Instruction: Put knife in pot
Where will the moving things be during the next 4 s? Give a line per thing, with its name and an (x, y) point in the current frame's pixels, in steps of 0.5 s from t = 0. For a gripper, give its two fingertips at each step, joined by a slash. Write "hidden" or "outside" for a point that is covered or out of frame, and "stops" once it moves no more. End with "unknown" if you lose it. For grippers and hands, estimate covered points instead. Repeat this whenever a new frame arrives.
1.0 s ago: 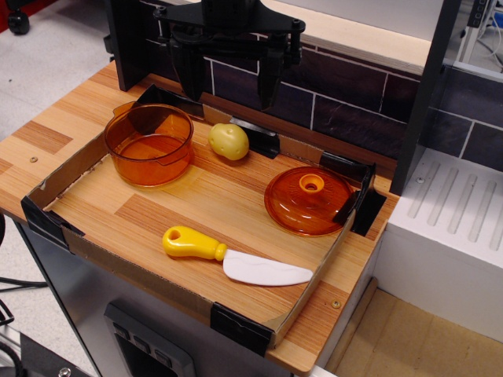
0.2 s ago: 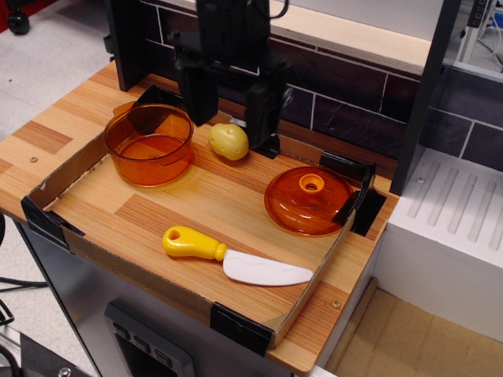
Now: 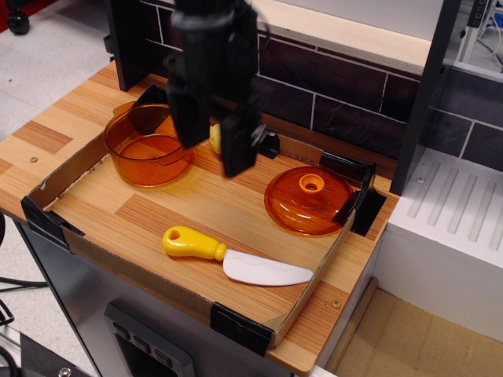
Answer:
toy knife with yellow handle and white blade: (235, 258) (235, 258) (235, 258) (237, 256) (239, 242) (238, 199) (217, 137) (195, 129) (183, 140)
black robot gripper: (191, 146)/(237, 174) (195, 180)/(191, 227) (187, 205)/(176, 252) (189, 225)/(181, 263) (190, 225)/(184, 251) (184, 188)/(179, 214) (169, 134)/(165, 158) (155, 125)/(151, 147) (145, 135)/(140, 159)

